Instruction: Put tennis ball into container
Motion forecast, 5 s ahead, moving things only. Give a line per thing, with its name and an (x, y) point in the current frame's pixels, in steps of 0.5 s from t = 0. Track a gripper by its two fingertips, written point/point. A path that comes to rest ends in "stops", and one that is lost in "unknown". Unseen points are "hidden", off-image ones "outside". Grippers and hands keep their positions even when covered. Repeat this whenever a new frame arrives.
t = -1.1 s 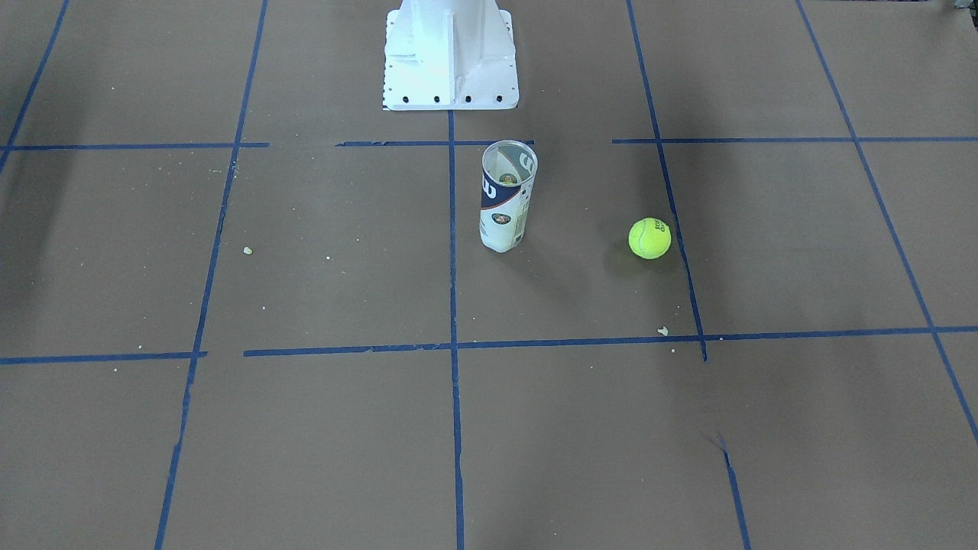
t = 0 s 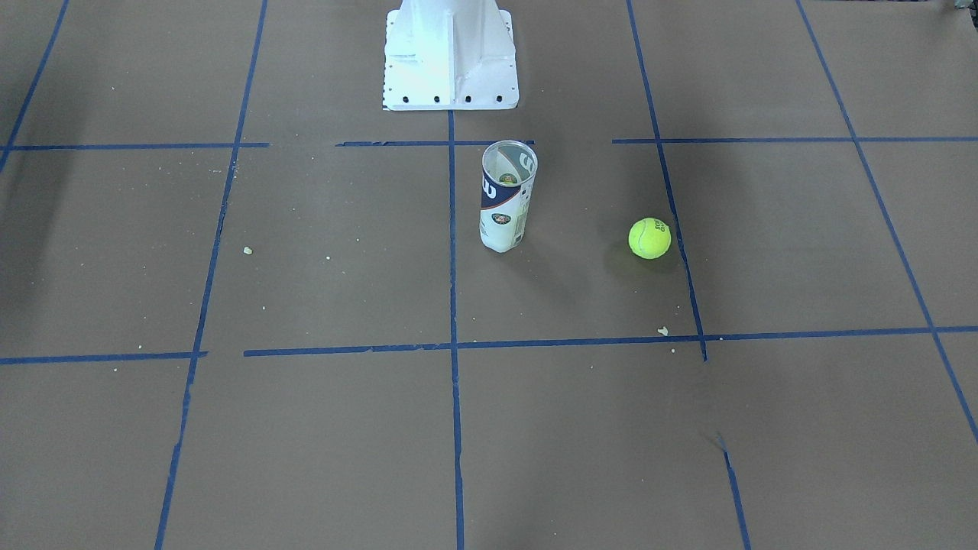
yellow-green tennis ball: (649, 238) (649, 238) (649, 238) (649, 238) (649, 238) (649, 238) (649, 238) (647, 238) (645, 238) (647, 225) (643, 191)
robot's left gripper: outside outside (969, 228)/(908, 220) (811, 234)/(761, 232) (716, 236)/(667, 241) (686, 235)/(637, 242) (667, 236)/(620, 243) (664, 241)/(616, 248) (661, 240)/(616, 247) (651, 222)/(616, 226) (664, 178)/(623, 186)

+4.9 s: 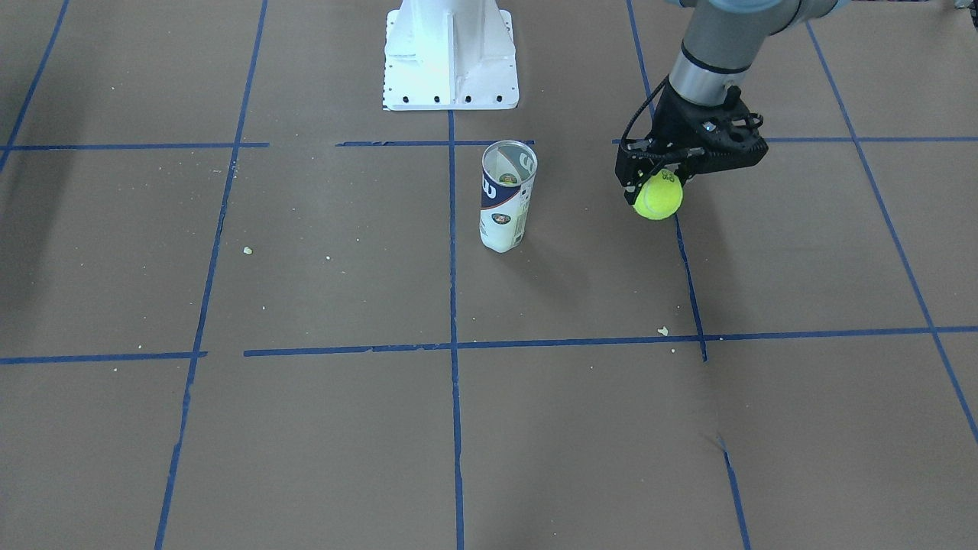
yellow-green tennis ball: (657, 196) (595, 174) (532, 153) (518, 149) (515, 152) (512, 161) (510, 170) stops
robot's left gripper: (668, 192)/(629, 199) (612, 144)/(569, 154) (540, 150)/(498, 163) (531, 147)/(487, 160) (539, 141)/(479, 157) (576, 155)/(514, 163) (759, 237)/(692, 232) outside/(926, 236) outside outside outside

